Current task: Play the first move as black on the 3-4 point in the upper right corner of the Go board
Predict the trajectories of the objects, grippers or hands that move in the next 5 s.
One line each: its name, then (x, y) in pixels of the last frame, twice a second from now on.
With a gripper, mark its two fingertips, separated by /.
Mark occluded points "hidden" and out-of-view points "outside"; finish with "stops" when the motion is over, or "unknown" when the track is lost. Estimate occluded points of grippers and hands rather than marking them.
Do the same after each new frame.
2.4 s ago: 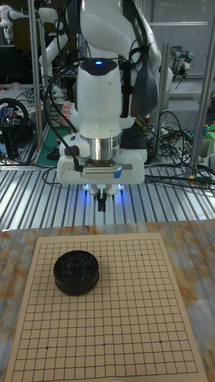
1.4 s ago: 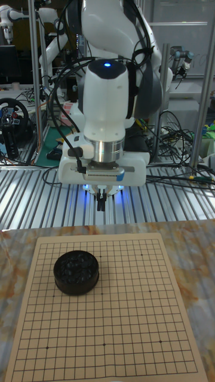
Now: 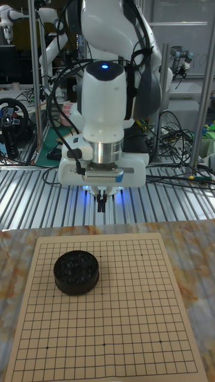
robot gripper with black fingers: (99, 212)/(103, 212) (98, 213)/(102, 214) (93, 220)/(98, 220) (90, 227)/(94, 227) (86, 235)/(90, 235) (83, 242)/(87, 242) (79, 245)/(83, 245) (76, 249)/(80, 249) (73, 252)/(77, 251) (71, 253)/(79, 253) (70, 254)/(82, 254)

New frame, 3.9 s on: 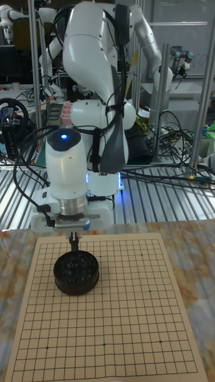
robot gripper with black fingers: (73, 251)/(77, 251) (71, 253)/(79, 252) (70, 254)/(81, 254) (69, 255)/(83, 255) (67, 257)/(85, 256) (66, 258)/(88, 258) (64, 259)/(90, 259) (63, 260)/(92, 260) (62, 263)/(93, 263) (62, 268)/(93, 268) (61, 274)/(92, 273)

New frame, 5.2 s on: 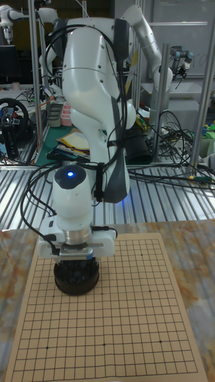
robot gripper with black fingers: (61, 275)/(92, 274) (60, 272)/(92, 272) (59, 270)/(91, 271) (58, 268)/(91, 270) (60, 269)/(89, 270) (62, 269)/(88, 270) (65, 269)/(86, 271) (67, 269)/(85, 271) (69, 270)/(83, 271) (71, 270)/(82, 271) (73, 270)/(80, 271)

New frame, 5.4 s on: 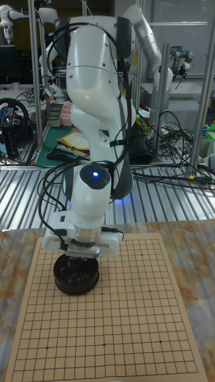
robot gripper with black fingers: (75, 271)/(79, 271) (76, 268)/(80, 269) (78, 262)/(82, 263) (79, 254)/(83, 255) (78, 256)/(82, 257) (77, 261)/(81, 261) (76, 265)/(80, 266) (75, 265)/(80, 265) (75, 265)/(79, 265) (72, 264)/(82, 266) (66, 263)/(87, 267)

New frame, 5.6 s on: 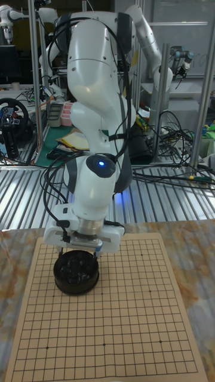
robot gripper with black fingers: (60, 263)/(92, 268) (61, 264)/(93, 269) (60, 264)/(93, 269) (60, 264)/(92, 269) (59, 263)/(91, 269) (58, 263)/(91, 269) (57, 264)/(90, 270) (56, 265)/(89, 271) (55, 267)/(87, 272) (56, 268)/(88, 273) (58, 268)/(90, 274)

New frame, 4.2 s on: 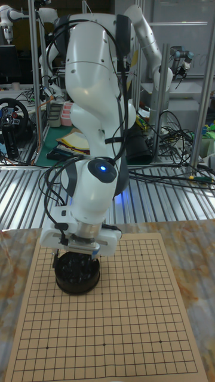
robot gripper with black fingers: (54, 268)/(87, 273) (57, 268)/(89, 273) (59, 268)/(91, 274) (60, 268)/(92, 274) (60, 268)/(91, 275) (60, 268)/(91, 275) (60, 268)/(91, 275) (60, 268)/(91, 275) (61, 268)/(91, 275) (62, 269)/(89, 274) (63, 269)/(88, 274)

